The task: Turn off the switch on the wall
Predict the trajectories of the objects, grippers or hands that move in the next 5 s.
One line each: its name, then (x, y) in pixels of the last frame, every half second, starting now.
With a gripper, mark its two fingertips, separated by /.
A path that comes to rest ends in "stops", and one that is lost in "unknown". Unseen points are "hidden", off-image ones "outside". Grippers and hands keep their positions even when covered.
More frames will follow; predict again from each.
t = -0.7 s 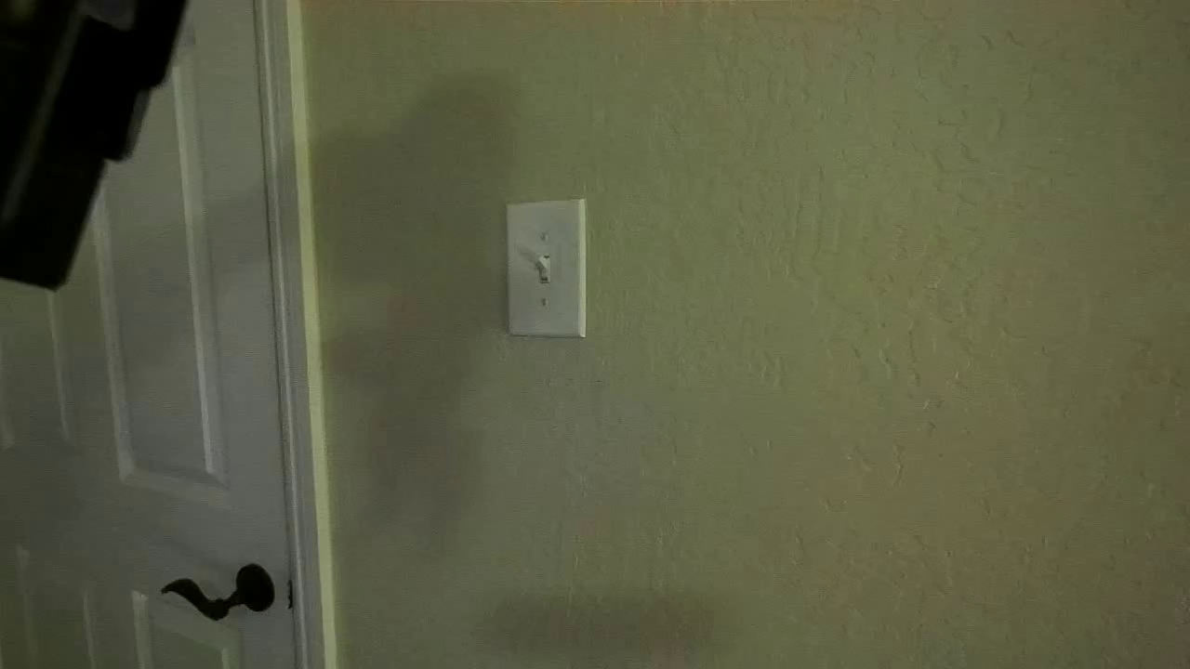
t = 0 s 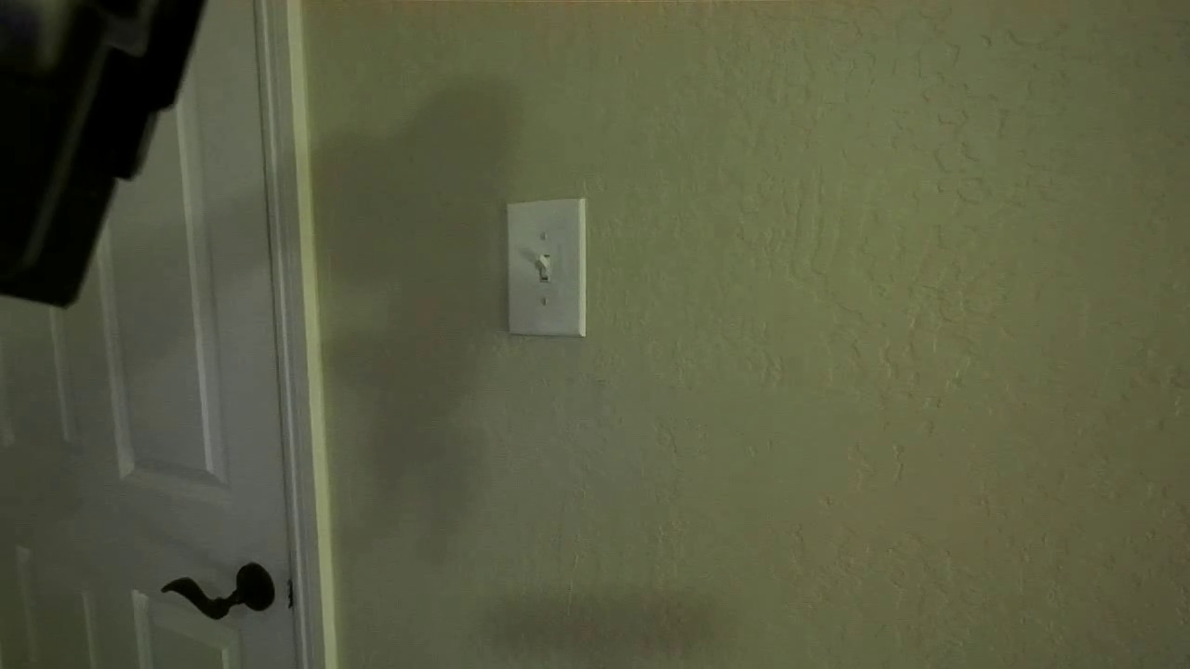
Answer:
gripper: outside/(9, 300) (373, 449)/(275, 397) (540, 377)/(418, 354) (541, 375)/(420, 353) (552, 358)/(441, 345) (567, 338)/(478, 330) (568, 280)/(531, 281) (544, 245)/(539, 245) (536, 242)/(530, 242) (538, 260)/(531, 260) (535, 280)/(529, 280)

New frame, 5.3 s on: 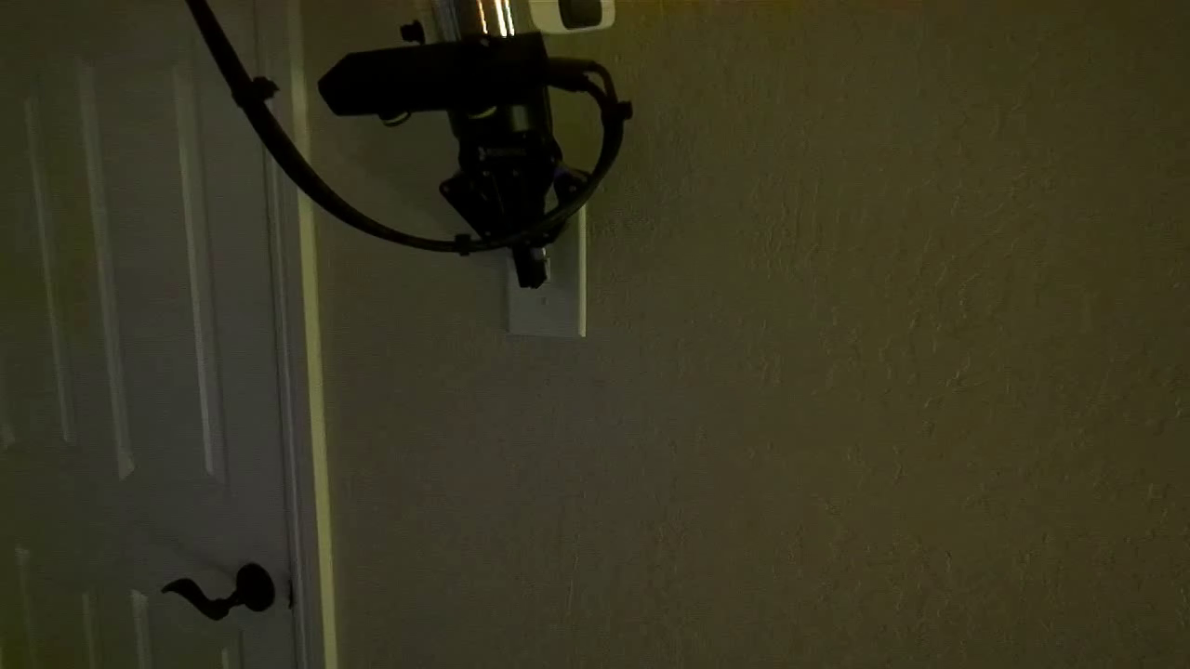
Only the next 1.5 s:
gripper: (537, 285)/(530, 285) (463, 294)/(457, 293) (420, 359)/(410, 357) (388, 448)/(365, 440)

